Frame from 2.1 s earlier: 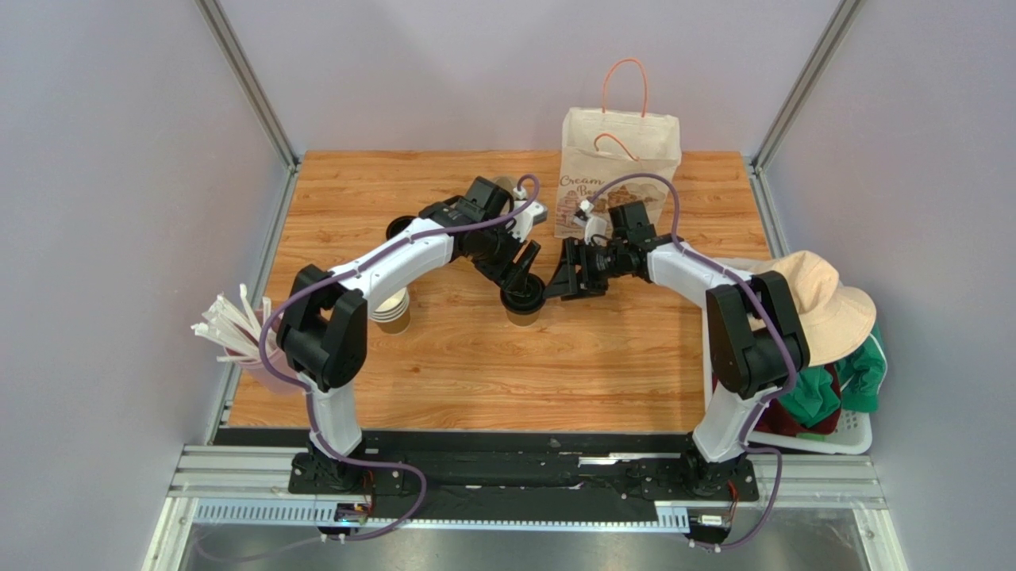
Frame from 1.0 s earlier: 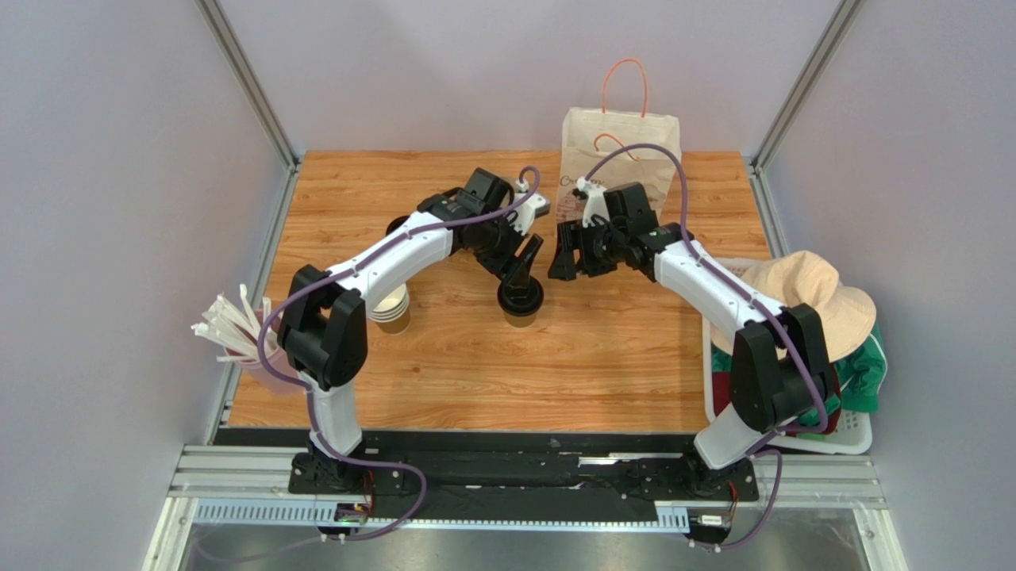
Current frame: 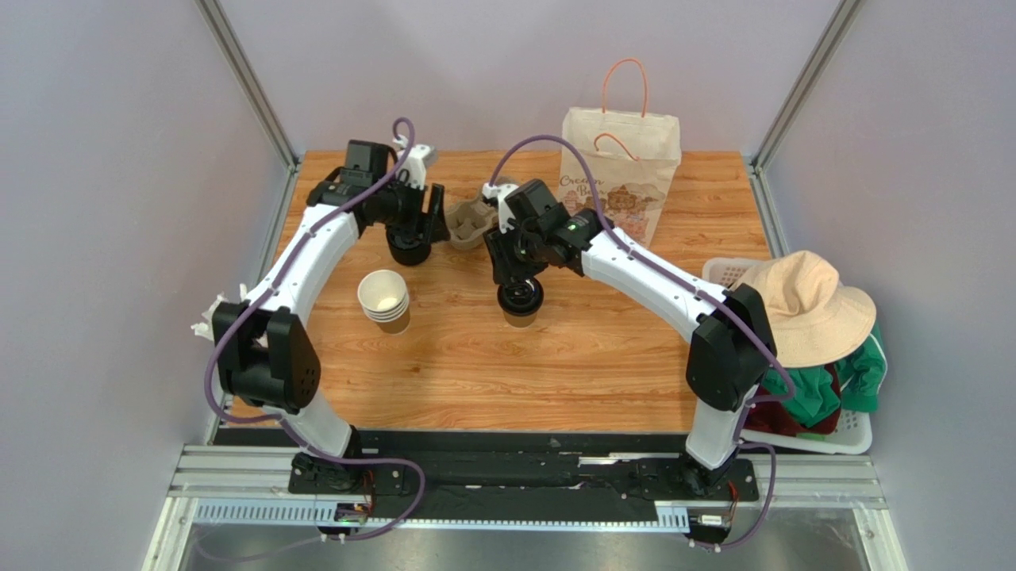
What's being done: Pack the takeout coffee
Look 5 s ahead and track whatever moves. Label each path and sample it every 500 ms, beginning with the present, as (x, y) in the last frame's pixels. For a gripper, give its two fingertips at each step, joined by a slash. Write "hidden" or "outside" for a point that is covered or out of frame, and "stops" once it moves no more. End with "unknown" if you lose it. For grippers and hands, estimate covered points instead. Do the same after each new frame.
brown coffee cup with black lid: (521, 300) (521, 300) (521, 300) (521, 300) (532, 268) (548, 230) (621, 138) (734, 141) (755, 146) (747, 150) (735, 155)
robot's left gripper: (424, 229)/(449, 237) (403, 207)/(432, 216) (404, 210)/(432, 219) (404, 211)/(432, 220) (404, 211)/(432, 219) (406, 192)/(436, 204) (491, 137)/(513, 172) (568, 106)/(578, 153) (600, 131)/(603, 173) (612, 144)/(612, 144) (626, 176)/(626, 176)
robot's right gripper: (496, 281)/(511, 273) (501, 289)/(512, 283) (500, 294)/(510, 288) (500, 298)/(508, 294) (506, 295)/(506, 294) (538, 227)/(539, 226) (629, 145)/(629, 145) (739, 147)/(739, 147) (761, 150)/(761, 150) (752, 154)/(752, 154) (741, 157)/(742, 157)

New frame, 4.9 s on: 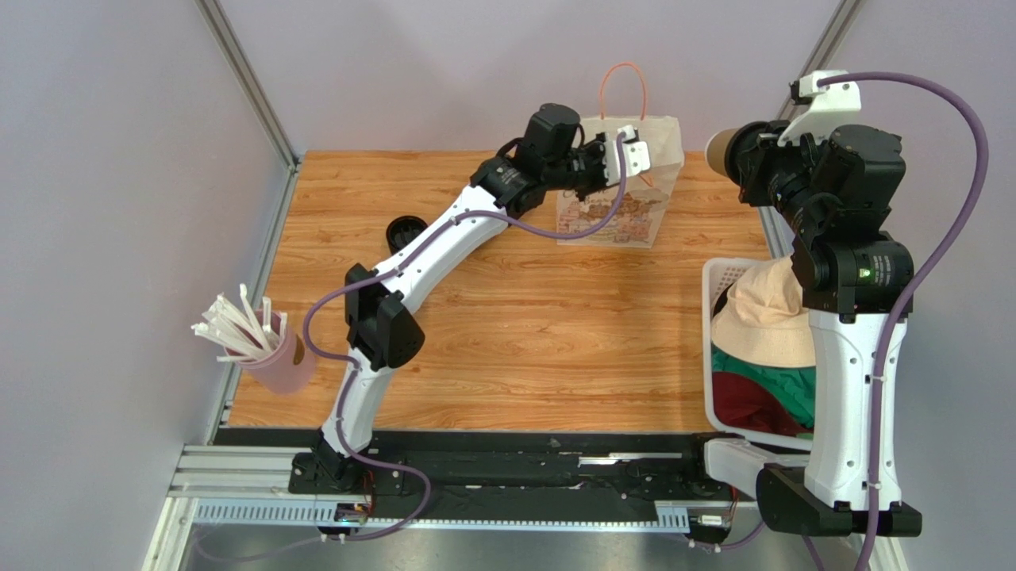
brown coffee cup with black lid: (737, 154) (718, 160) (709, 166) (704, 169) (698, 171) (686, 170) (602, 138) (548, 185) (536, 222) (534, 238) (527, 252)
paper bag with orange handles: (618, 179) (601, 271) (599, 271) (549, 231) (526, 260) stops
robot's left gripper: (623, 173)/(623, 173) (634, 187)/(634, 187) (614, 210)/(614, 210) (571, 148)/(571, 148) (557, 213)/(557, 213) (550, 174)/(580, 220) (437, 123)/(483, 159) (440, 158)/(478, 190) (466, 178)/(474, 185) (477, 186)/(477, 186) (481, 187)/(481, 187)
robot's right gripper: (744, 156)/(744, 156) (730, 160)/(730, 160) (716, 168)/(717, 168) (715, 169)/(716, 169) (709, 171)/(709, 171) (698, 169)/(698, 169) (621, 134)/(621, 133) (548, 184)/(549, 183) (538, 221)/(538, 220) (532, 230)/(532, 230) (524, 242)/(525, 242)

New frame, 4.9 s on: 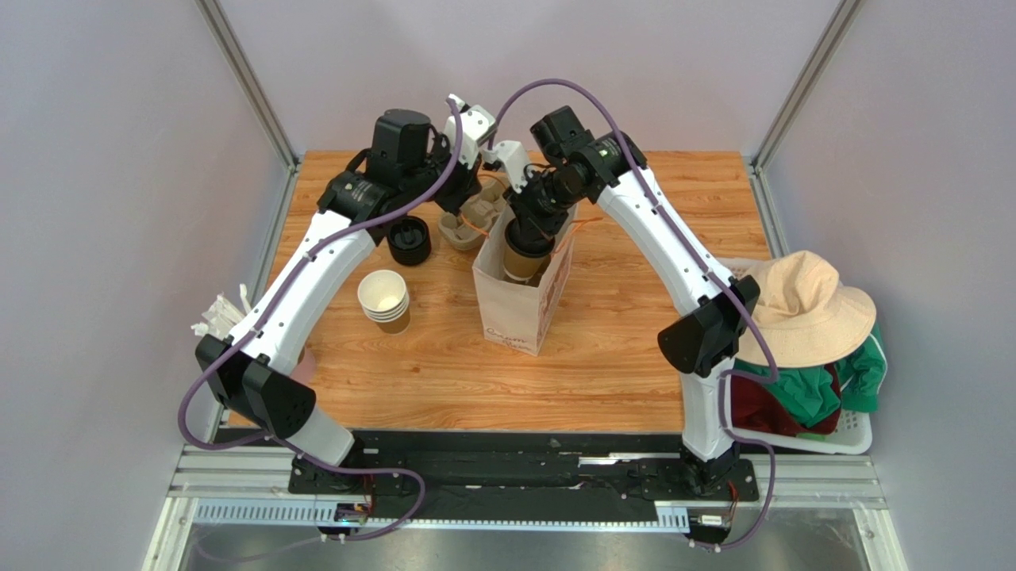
brown coffee cup with black lid: (527, 251) (525, 262) (530, 263) (537, 262) (538, 262) (538, 261) (539, 256) (542, 244) (545, 222) (543, 228) (540, 234)
robot's left gripper: (481, 187)/(481, 187) (481, 192)/(481, 192) (468, 183)/(468, 183) (462, 178)/(462, 178) (459, 176)/(459, 176) (449, 170)/(449, 170) (452, 168)/(452, 168) (459, 170)/(459, 170) stops
robot's right gripper: (524, 241)/(525, 241) (523, 256)/(523, 256) (529, 257)/(529, 257) (537, 258)/(538, 258) (542, 257)/(543, 257) (545, 256)/(545, 256) (547, 249)/(547, 249) (544, 242)/(544, 241) (544, 214)/(545, 214) (547, 225)/(547, 225) (543, 233)/(543, 233)

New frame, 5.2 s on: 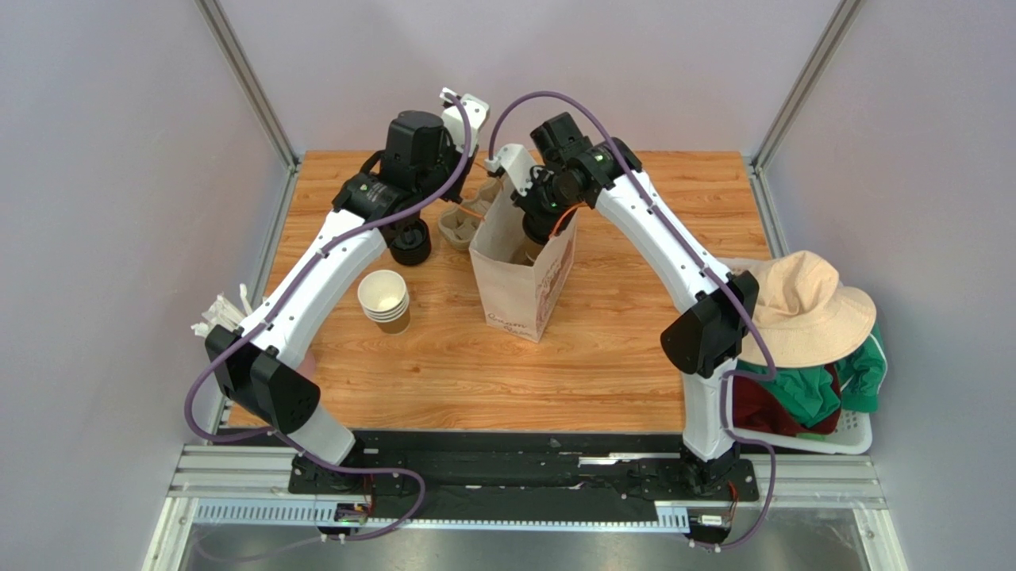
brown coffee cup with black lid: (540, 233) (541, 231) (540, 230) (540, 234) (541, 241) (546, 246) (548, 248) (548, 253) stops
robot's right gripper: (541, 231)/(541, 230) (540, 219)/(540, 219) (539, 220)/(539, 220) (537, 217)/(537, 217) (543, 234)/(543, 234) (551, 240)/(551, 240) (552, 242)/(552, 242) (556, 249)/(556, 249) (558, 254)/(558, 254) stops

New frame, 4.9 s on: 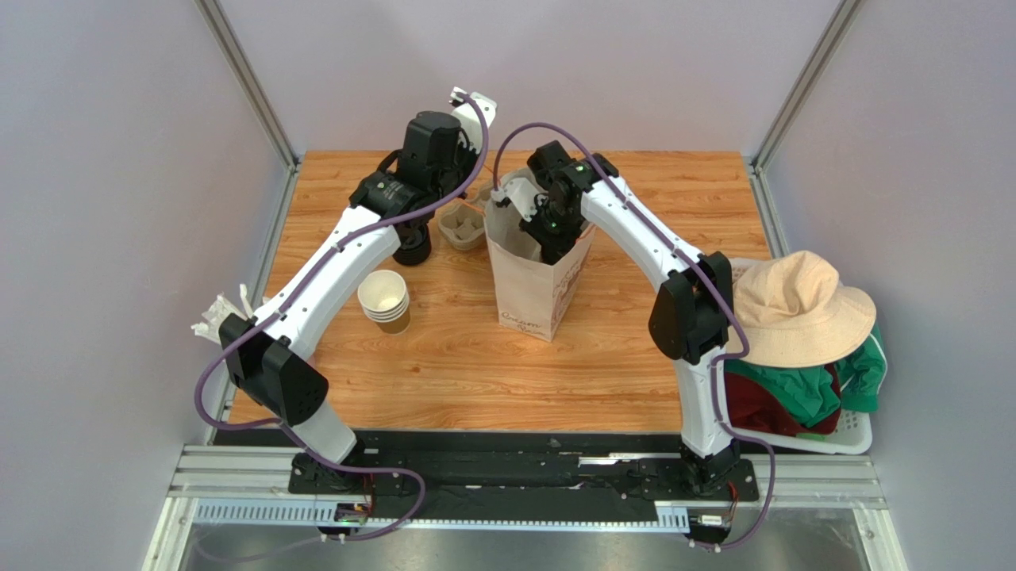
brown coffee cup with black lid: (549, 259) (544, 253) (539, 252) (537, 249) (537, 248) (537, 247) (537, 247) (543, 251) (563, 250) (577, 262) hidden
paper bag with orange handles: (537, 257) (537, 251) (537, 252) (534, 252) (535, 249) (535, 249) (535, 249) (539, 250) (550, 253) (563, 260) (568, 264)
robot's left gripper: (457, 165)/(457, 165) (459, 165)/(459, 165) (460, 166)/(460, 166) (465, 167)/(466, 167) (459, 143)/(495, 165) (417, 131)/(462, 159) (300, 170)/(352, 189) (250, 206)/(306, 217) (250, 210)/(306, 220) (249, 210)/(304, 220) (236, 214)/(294, 224)
robot's right gripper: (557, 259)/(557, 259) (553, 267)/(563, 253) (549, 257)/(566, 232) (539, 233)/(563, 203) (556, 168)/(594, 142) (564, 172)/(596, 153) (565, 176)/(579, 167) (576, 178)/(576, 178) (603, 192)/(603, 192) (622, 221)/(622, 221) (614, 223)/(648, 217)

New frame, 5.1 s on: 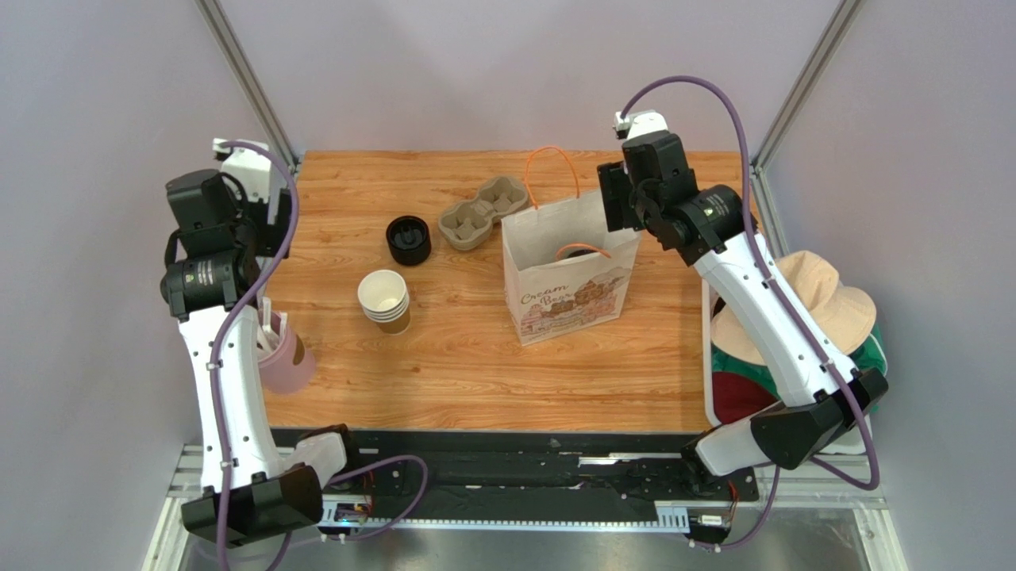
robot's left gripper: (211, 223)/(271, 229) (231, 265)/(279, 273) (234, 282)/(273, 286) (232, 290)/(266, 292) (233, 294)/(262, 295) (229, 293)/(261, 293) (226, 287)/(255, 287) (235, 296)/(256, 295) (244, 301)/(254, 300) (247, 293)/(247, 293) (234, 240)/(234, 240)
robot's right gripper: (618, 209)/(658, 201) (609, 185)/(651, 169) (599, 185)/(639, 168) (598, 184)/(638, 167) (598, 184)/(638, 167) (598, 184)/(638, 167) (597, 184)/(637, 168) (597, 187)/(636, 170) (597, 189)/(635, 172) (600, 187)/(642, 170) (673, 148)/(736, 144)

